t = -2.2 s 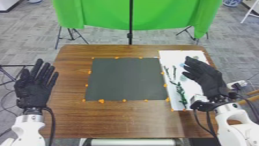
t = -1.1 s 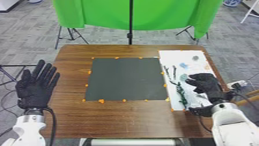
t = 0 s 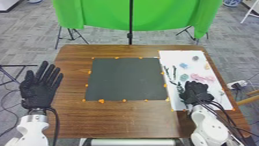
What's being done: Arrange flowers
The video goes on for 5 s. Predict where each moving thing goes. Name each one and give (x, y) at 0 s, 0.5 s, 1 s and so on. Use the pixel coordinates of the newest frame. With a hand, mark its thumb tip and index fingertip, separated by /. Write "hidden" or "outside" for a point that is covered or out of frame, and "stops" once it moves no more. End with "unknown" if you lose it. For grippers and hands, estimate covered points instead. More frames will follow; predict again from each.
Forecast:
leafy green sprig: (182, 95) (183, 95) (163, 85) (139, 77) (124, 84) (109, 91) (106, 92) stops
left hand: (30, 72)/(46, 62) (27, 72)/(43, 63) (23, 75)/(40, 65) (20, 76)/(38, 66) (25, 73)/(42, 64) (30, 70)/(46, 61) (28, 72)/(45, 63) (24, 75)/(42, 65) (21, 77)/(40, 66) (16, 79)/(35, 68) (12, 82)/(30, 71)
right hand: (180, 96)/(186, 87) (182, 95)/(186, 90) (160, 84)/(164, 79) (134, 75)/(139, 70) (121, 80)/(125, 76) (107, 86)/(111, 82) (104, 92)/(108, 85) (104, 100)/(108, 88) (111, 94)/(114, 82) (154, 80)/(160, 72) (206, 86)/(217, 80)

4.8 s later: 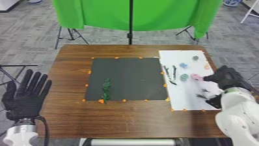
thin branching stem with tufts: (211, 97) (211, 97) (187, 87) (163, 76) (133, 77) (123, 84) (120, 88) stops
forked dark green sprig: (171, 75) (171, 75) hidden hidden (171, 75) (171, 75) (171, 75) (171, 75) (171, 75) (168, 76) (163, 79)
left hand: (11, 82)/(30, 71) (12, 82)/(31, 71) (13, 82)/(32, 70) (14, 81)/(33, 70) (23, 76)/(40, 66) (27, 72)/(45, 63) (28, 73)/(45, 63) (25, 76)/(43, 65) (27, 77)/(44, 67) (28, 77)/(45, 67) (29, 77)/(46, 67)
right hand: (204, 79)/(215, 73) (209, 96)/(219, 90) (187, 86)/(195, 81) (165, 76)/(170, 71) (135, 76)/(139, 70) (123, 82)/(128, 77) (133, 81)/(139, 76) (156, 74)/(164, 68) (164, 74)/(172, 67) (163, 75)/(167, 69) (161, 76)/(164, 70)

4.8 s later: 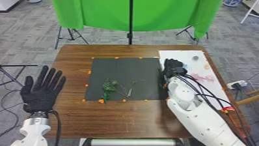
forked dark green sprig: (164, 76) (160, 82) (156, 85) (151, 88) (147, 89) (145, 90) (145, 90) (145, 90) (145, 89) (144, 89) (142, 89)
right hand: (163, 74)/(165, 69) (159, 79)/(162, 73) (154, 84)/(157, 78) (148, 90)/(151, 83) (145, 92)/(149, 84) (144, 89)/(149, 82) (144, 90)/(149, 82) (143, 93)/(147, 84) (142, 97)/(146, 87) (141, 99)/(145, 88) (139, 101)/(144, 89)

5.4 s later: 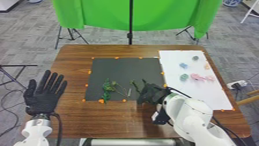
round teal flower: (184, 77) hidden hidden hidden hidden hidden hidden hidden hidden hidden (97, 89)
left hand: (32, 81)/(48, 71) (32, 81)/(48, 71) (32, 81)/(48, 71) (32, 80)/(48, 70) (33, 79)/(49, 70) (33, 79)/(48, 69) (32, 78)/(48, 68) (34, 74)/(50, 65) (36, 74)/(51, 64) (36, 74)/(51, 65) (33, 77)/(49, 68)
right hand: (138, 102)/(143, 90) (148, 92)/(152, 83) (157, 82)/(161, 76) (174, 79)/(176, 70) (180, 80)/(181, 74) (139, 80)/(138, 73) (97, 79)/(96, 72) (85, 80)/(83, 74) (90, 85)/(88, 79) (91, 86)/(89, 78) (101, 80)/(102, 67)

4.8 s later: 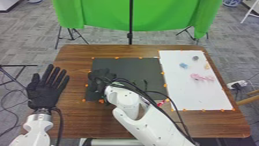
large pink flower: (197, 77) (197, 77) (197, 77) (197, 77) (196, 78) (194, 79) (188, 79) (165, 70) (129, 66) (106, 72) (109, 76)
left hand: (36, 75)/(51, 65) (29, 81)/(46, 71) (22, 82)/(40, 71) (25, 82)/(43, 72) (28, 81)/(46, 71) (29, 82)/(47, 73) (30, 83)/(47, 74) (31, 83)/(48, 73) (34, 78)/(51, 69) (39, 72)/(56, 64) (40, 72)/(57, 64)
right hand: (91, 86)/(89, 76) (117, 70)/(122, 54) (191, 75)/(195, 62) (194, 82)/(197, 75) (200, 74)/(203, 67) (197, 79)/(199, 73) (191, 81)/(191, 75) (169, 71)/(169, 65) (132, 66)/(132, 59) (110, 72)/(108, 65) (109, 78)/(109, 71)

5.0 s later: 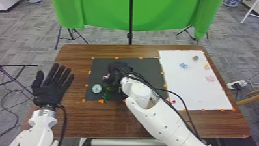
small pale pink flower: (210, 79) (210, 79) (210, 79) (210, 79) (211, 80) (195, 78) (143, 71) (117, 79) (110, 83) (111, 85) (111, 85)
left hand: (40, 72)/(57, 64) (38, 74)/(54, 66) (35, 79)/(51, 70) (33, 82)/(49, 73) (33, 83)/(50, 74) (33, 84)/(50, 74) (35, 83)/(52, 74) (41, 80)/(56, 72) (43, 78)/(59, 69) stops
right hand: (109, 78)/(109, 71) (108, 74)/(108, 63) (171, 74)/(175, 63) (210, 76)/(214, 67) (211, 80)/(213, 75) (196, 78)/(198, 73) (144, 72)/(144, 66) (116, 79)/(115, 73) (109, 82)/(108, 76) (109, 84)/(108, 78) (108, 85)/(106, 77)

